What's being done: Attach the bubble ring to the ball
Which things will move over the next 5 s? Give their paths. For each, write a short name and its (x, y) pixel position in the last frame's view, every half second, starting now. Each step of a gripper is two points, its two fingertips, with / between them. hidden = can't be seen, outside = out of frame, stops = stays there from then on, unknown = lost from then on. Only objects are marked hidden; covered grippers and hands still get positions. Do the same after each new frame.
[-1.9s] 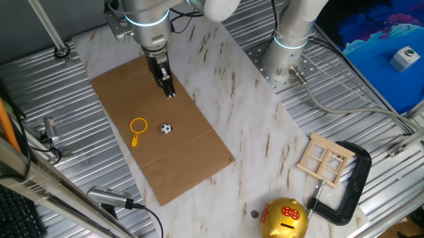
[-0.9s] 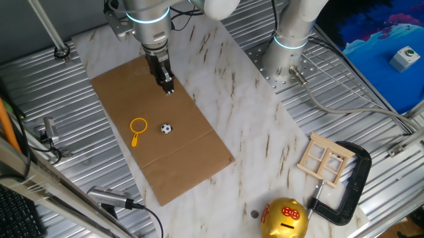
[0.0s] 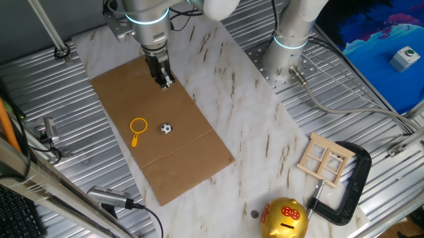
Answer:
gripper: (163, 88)/(163, 88) (163, 88)/(163, 88) (163, 88)/(163, 88) (164, 88)/(164, 88) (163, 88)/(163, 88) (163, 89)/(163, 89) (147, 99)/(147, 99) (135, 110)/(135, 110) (137, 111)/(137, 111) (136, 112)/(136, 112) (139, 124)/(135, 122)

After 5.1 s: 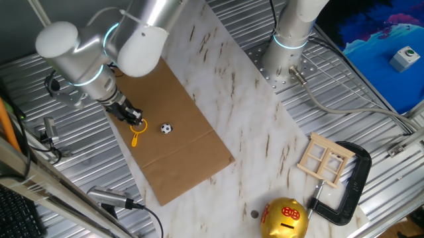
yellow bubble ring: (138, 131) (138, 131) (138, 131) (138, 131) (138, 131) (139, 129) (140, 127) (141, 125) (141, 123) (142, 121) (145, 122)
gripper: (139, 126)/(134, 125) (137, 131)/(132, 129) (136, 136)/(132, 135) (136, 139)/(132, 138) (137, 139)/(133, 138) (139, 139)/(134, 137) (138, 139)/(134, 138) (138, 133)/(136, 132) (138, 127)/(136, 126) (138, 128)/(135, 127) (143, 132)/(140, 131)

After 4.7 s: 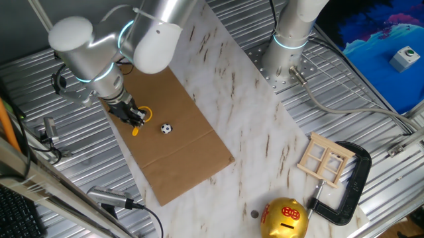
yellow bubble ring: (142, 120) (148, 124) (154, 127) (158, 130) (157, 130) (158, 129) (161, 131) (163, 131) stops
gripper: (139, 128)/(136, 127) (147, 133)/(145, 131) (154, 135)/(152, 134) (154, 137)/(151, 136) (154, 137)/(152, 135) (154, 137)/(152, 136) (156, 138)/(154, 137) (161, 138)/(158, 137) stops

